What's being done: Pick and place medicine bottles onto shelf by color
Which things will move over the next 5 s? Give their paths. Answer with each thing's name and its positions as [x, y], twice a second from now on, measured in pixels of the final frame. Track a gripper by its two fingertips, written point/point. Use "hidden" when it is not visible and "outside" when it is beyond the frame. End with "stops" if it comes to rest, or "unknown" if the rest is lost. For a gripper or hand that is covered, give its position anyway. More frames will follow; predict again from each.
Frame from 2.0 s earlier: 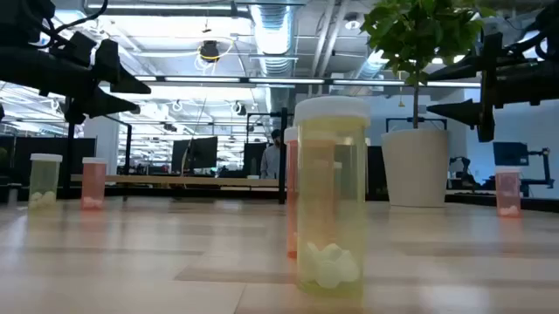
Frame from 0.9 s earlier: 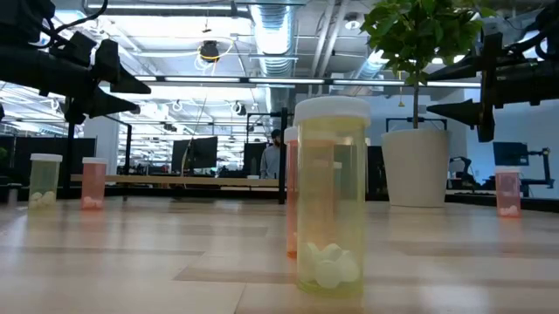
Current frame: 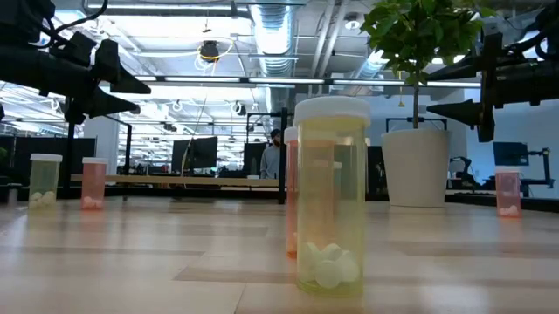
robot's left gripper: [137, 108]/[151, 94] [137, 108]/[151, 94] [143, 105]/[154, 86] [146, 104]/[154, 78] [151, 82]/[160, 57] [166, 99]/[187, 81] [135, 137]/[169, 132] [110, 159]/[146, 160] [97, 159]/[129, 163] [93, 159]/[119, 163] [81, 182]/[103, 187]

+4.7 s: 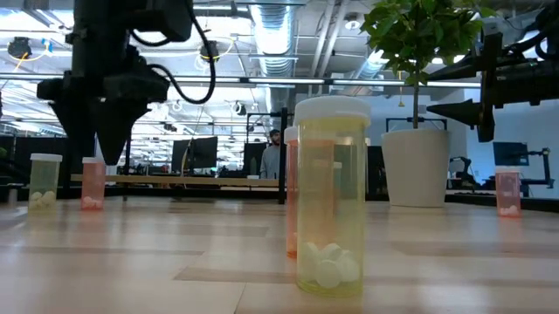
red pill bottle: [93, 184] [93, 184] [93, 184] [94, 183] [129, 160] [158, 147] [164, 152] [161, 158] [164, 161] stops
robot's left gripper: [87, 161]/[111, 167] [80, 181]/[103, 187] [87, 182]/[101, 186] [93, 184]/[101, 186] [124, 163]/[132, 164] [163, 144]/[172, 145] [156, 152]/[165, 152] [150, 163]/[160, 163] [161, 160]/[170, 161] [160, 163]/[168, 164] [158, 164]/[166, 165]

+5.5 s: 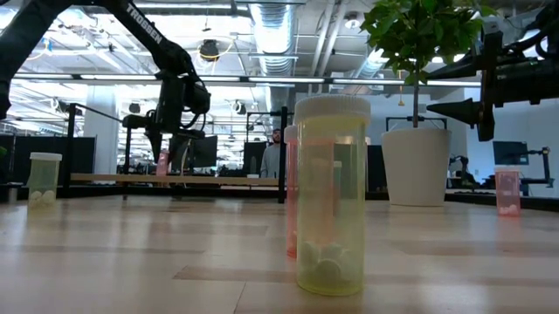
robot's left gripper: [156, 163]/[165, 164] [156, 165]/[164, 167] [153, 168]/[164, 169] [151, 161]/[172, 164] [166, 149]/[188, 152] [160, 130]/[184, 135] [110, 107]/[133, 109] [71, 147]/[100, 149] [46, 156]/[82, 161] [15, 152]/[85, 161] [10, 155]/[80, 160]

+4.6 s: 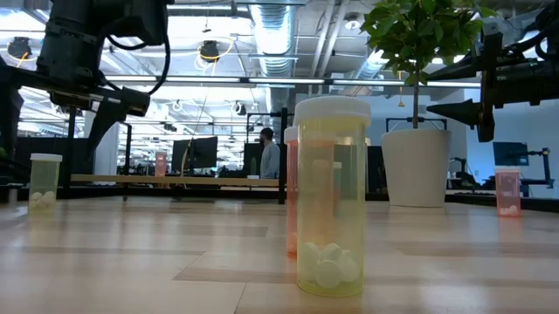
yellow pill bottle: [45, 181] [45, 181] [45, 181] [49, 181] [73, 161] [96, 157] [119, 153] [138, 151] [140, 157] [142, 162] [140, 162]
robot's left gripper: [10, 153]/[84, 161] [11, 161]/[74, 165] [30, 178]/[60, 179] [39, 176]/[64, 176] [66, 156]/[85, 157] [107, 146]/[122, 146] [128, 138]/[140, 139] [138, 151]/[149, 152] [140, 157]/[149, 157] [136, 160]/[145, 160] [134, 160]/[142, 160]

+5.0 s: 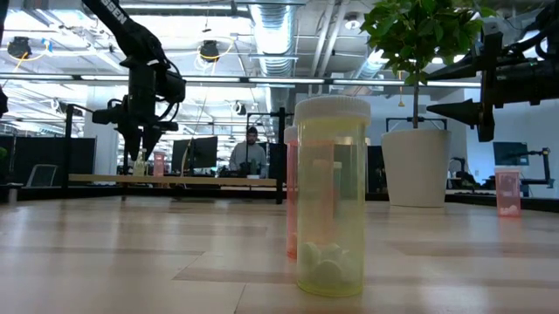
robot's left gripper: [134, 160]/[142, 160] [132, 160]/[142, 160] [130, 160]/[143, 160] [129, 149]/[147, 150] [136, 133]/[157, 134] [159, 123]/[184, 124] [157, 101]/[185, 102] [127, 83]/[159, 86] [34, 110]/[93, 115] outside outside

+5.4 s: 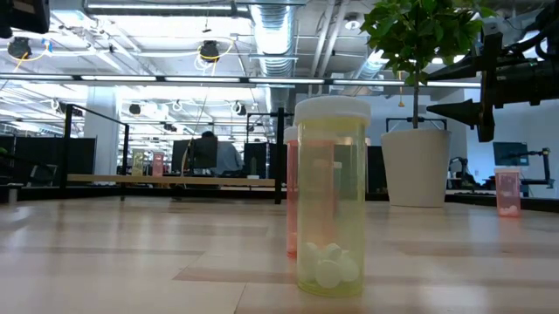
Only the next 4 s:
amber pill bottle: hidden hidden hidden hidden hidden hidden hidden [83, 127] [118, 127]
robot's left gripper: outside outside outside outside outside outside outside [79, 113]/[120, 112] [117, 116]/[142, 115]

